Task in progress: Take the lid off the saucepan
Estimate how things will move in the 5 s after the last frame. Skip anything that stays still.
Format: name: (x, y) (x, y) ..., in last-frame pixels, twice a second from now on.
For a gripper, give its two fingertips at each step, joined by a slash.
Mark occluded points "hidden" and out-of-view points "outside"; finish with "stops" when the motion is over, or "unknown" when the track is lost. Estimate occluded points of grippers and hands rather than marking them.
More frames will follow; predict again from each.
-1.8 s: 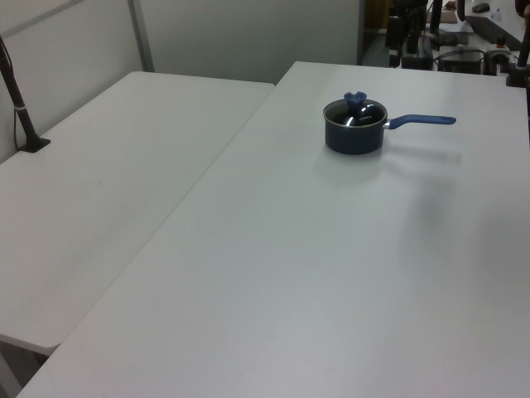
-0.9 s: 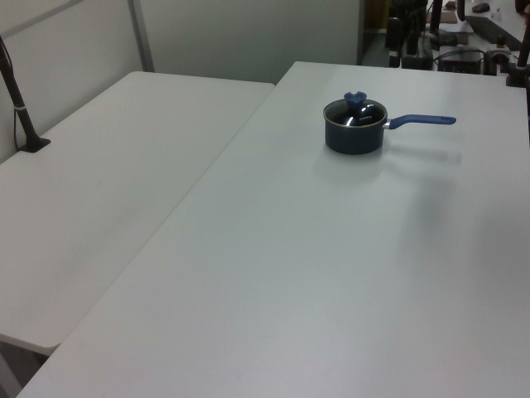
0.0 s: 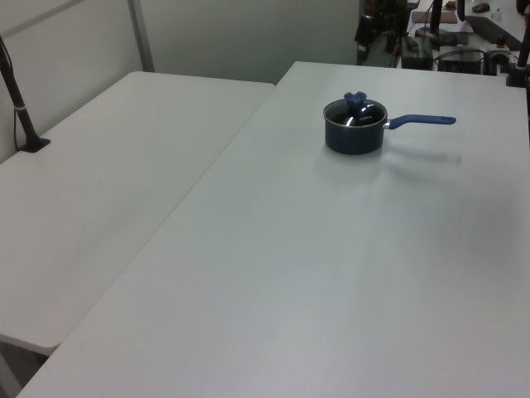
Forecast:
gripper: (387, 53)/(363, 60) (387, 49)/(361, 55) (385, 67)/(360, 74) (373, 81)/(345, 86) (367, 87)/(338, 92) (363, 93)/(336, 99) (368, 95)/(341, 103) (374, 100)/(347, 108) (371, 98)/(343, 105) stops

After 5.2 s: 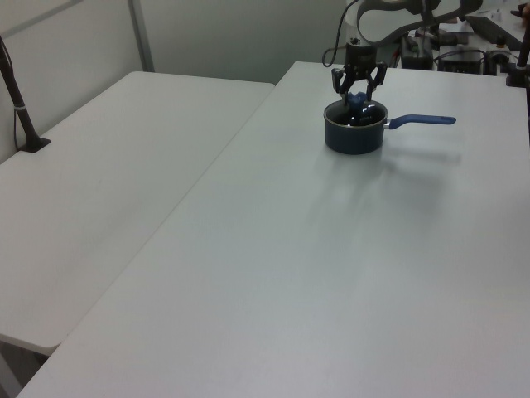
glass lid with blue knob: (355, 111) (356, 108) (354, 95) (346, 89) (339, 115) (348, 152) (367, 180) (377, 195) (376, 203) (378, 209) (380, 215)
gripper: (367, 100)/(346, 104) (368, 97)/(347, 101) (368, 82)/(347, 87) (356, 77)/(335, 82) (350, 102)/(330, 110) (356, 136)/(338, 147) (378, 160)/(362, 172) (387, 182)/(373, 197) (384, 190)/(370, 204) (384, 190)/(371, 203) (388, 200)/(375, 215)

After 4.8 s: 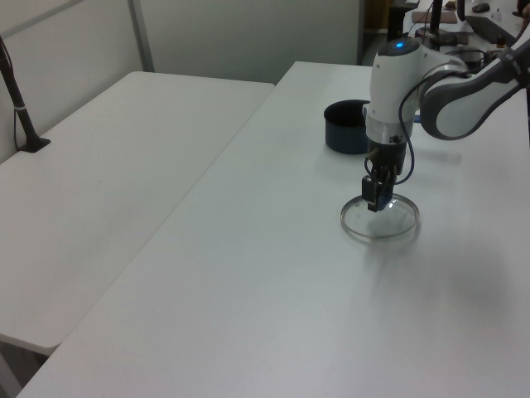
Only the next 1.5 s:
gripper: (387, 196)/(374, 211) (389, 199)/(374, 216) (389, 179)/(370, 200) (398, 128)/(380, 145)

